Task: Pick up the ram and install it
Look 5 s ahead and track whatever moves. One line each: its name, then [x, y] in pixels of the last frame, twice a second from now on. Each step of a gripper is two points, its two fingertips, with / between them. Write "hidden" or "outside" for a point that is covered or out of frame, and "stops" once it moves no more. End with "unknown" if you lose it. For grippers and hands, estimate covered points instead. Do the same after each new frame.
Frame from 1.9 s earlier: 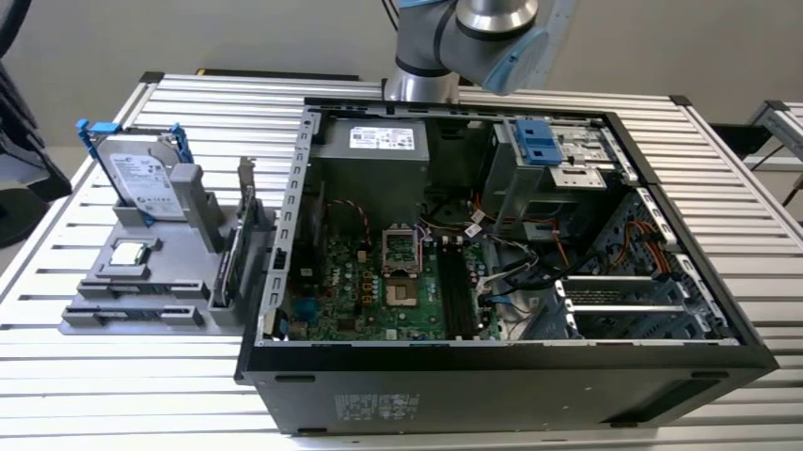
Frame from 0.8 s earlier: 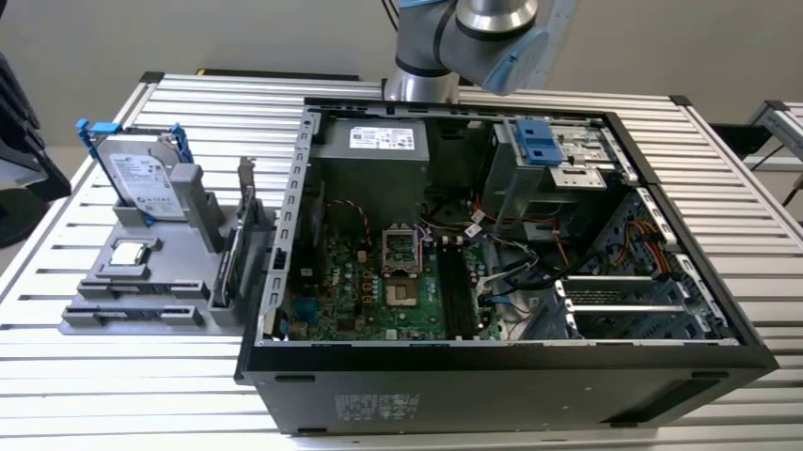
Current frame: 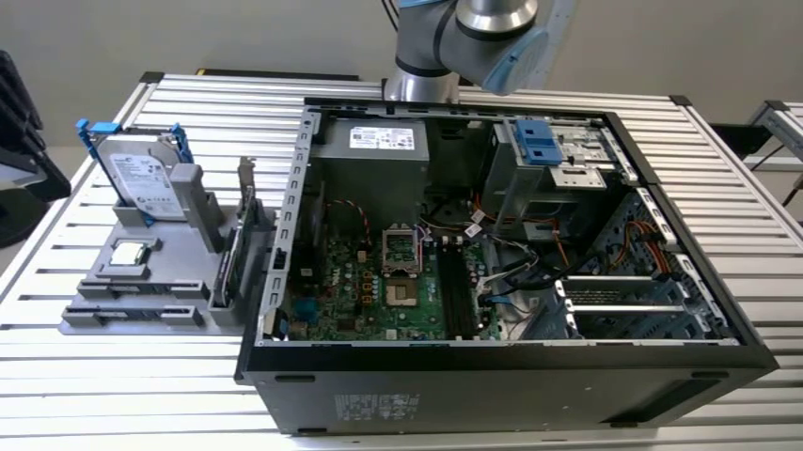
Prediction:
gripper: [57, 195]/[57, 195] [57, 196]/[57, 196] [56, 196]/[56, 196] [56, 197]/[56, 197] [53, 197]/[53, 197] [51, 197]/[51, 197] [49, 198]/[49, 198] [46, 198]/[46, 198] [46, 198]/[46, 198] [6, 228]/[61, 150] [6, 228]/[61, 150]

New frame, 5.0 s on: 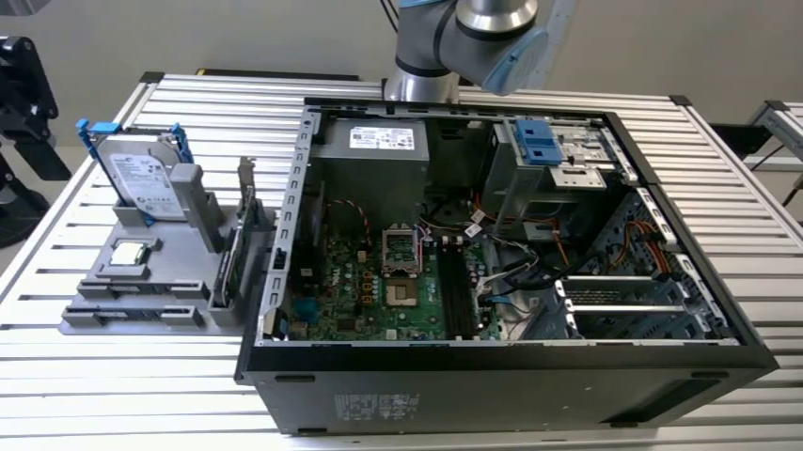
gripper: [6, 228]/[61, 150] [6, 228]/[61, 150] [7, 229]/[61, 151] [11, 233]/[64, 155] [17, 233]/[68, 156] [20, 236]/[69, 158] [23, 240]/[72, 162] [25, 242]/[74, 164] [27, 243]/[75, 166] [31, 247]/[77, 170] [34, 250]/[80, 173]

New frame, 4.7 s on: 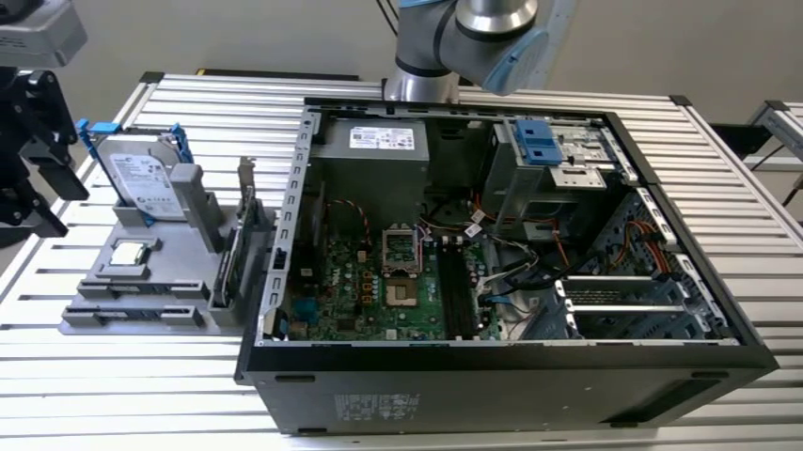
gripper: [32, 248]/[78, 171] [35, 251]/[81, 174] [39, 255]/[83, 178] [43, 259]/[87, 183] [48, 263]/[90, 187] [51, 267]/[93, 191] [53, 268]/[94, 192] [53, 269]/[94, 193] [58, 272]/[98, 196] [63, 276]/[102, 201] [67, 280]/[105, 205]

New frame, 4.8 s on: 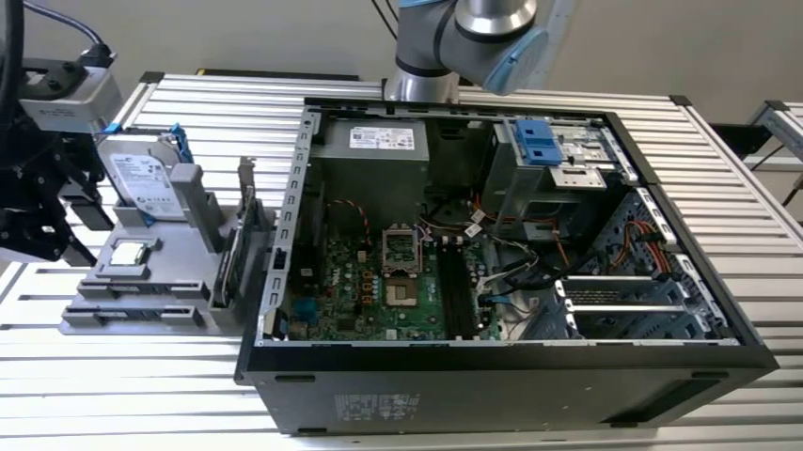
gripper: [66, 279]/[104, 204] [69, 281]/[106, 207] [71, 284]/[108, 209] [73, 286]/[109, 212] [75, 288]/[111, 214] [78, 291]/[113, 217] [80, 293]/[115, 219] [82, 295]/[117, 222] [85, 298]/[118, 225] [87, 300]/[120, 227] [89, 302]/[122, 230]

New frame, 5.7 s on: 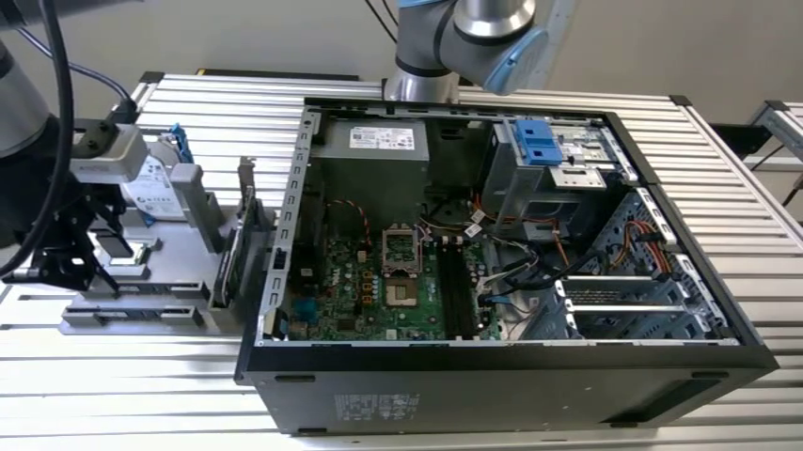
gripper: [92, 305]/[124, 233] [94, 307]/[126, 235] [96, 309]/[127, 237] [97, 312]/[128, 240] [98, 315]/[129, 244] [100, 319]/[131, 248] [102, 322]/[133, 251] [104, 325]/[134, 254] [105, 327]/[135, 257] stops

